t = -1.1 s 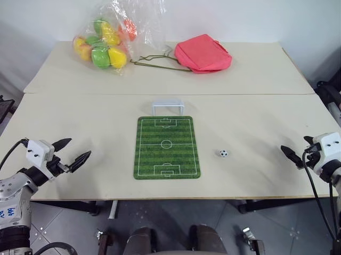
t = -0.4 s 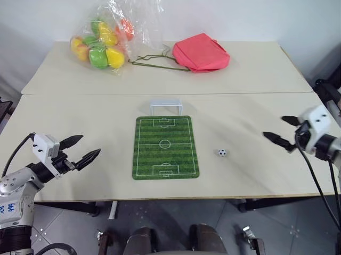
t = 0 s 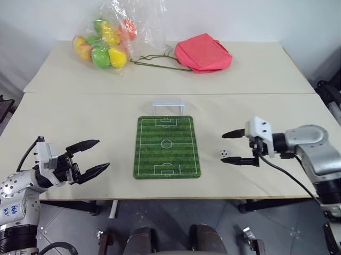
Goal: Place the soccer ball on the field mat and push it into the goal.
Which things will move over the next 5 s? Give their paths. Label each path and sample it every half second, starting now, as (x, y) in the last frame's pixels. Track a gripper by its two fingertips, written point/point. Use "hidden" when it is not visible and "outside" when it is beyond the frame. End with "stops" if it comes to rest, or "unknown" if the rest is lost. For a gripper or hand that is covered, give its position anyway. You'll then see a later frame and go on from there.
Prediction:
small black-and-white soccer ball: (224, 154) (224, 153) (210, 155) (185, 161) (165, 166) (164, 169) (163, 170) (161, 161) (158, 132) (165, 117) (171, 105)
left gripper: (100, 141)/(110, 163) (100, 143)/(111, 164) (101, 148)/(111, 171) (103, 156)/(112, 180) (105, 161)/(113, 187) (106, 156)/(115, 181) (108, 153)/(116, 179) (107, 153)/(115, 179) (107, 148)/(115, 173) (94, 136)/(107, 155) (84, 126)/(100, 141)
right gripper: (222, 137)/(221, 160) (215, 147)/(215, 160) (200, 151)/(201, 159) (176, 158)/(178, 165) (157, 163)/(158, 172) (154, 162)/(157, 176) (157, 167)/(159, 178) (161, 167)/(162, 170) (163, 128)/(163, 131) (198, 125)/(194, 135) (226, 123)/(220, 139)

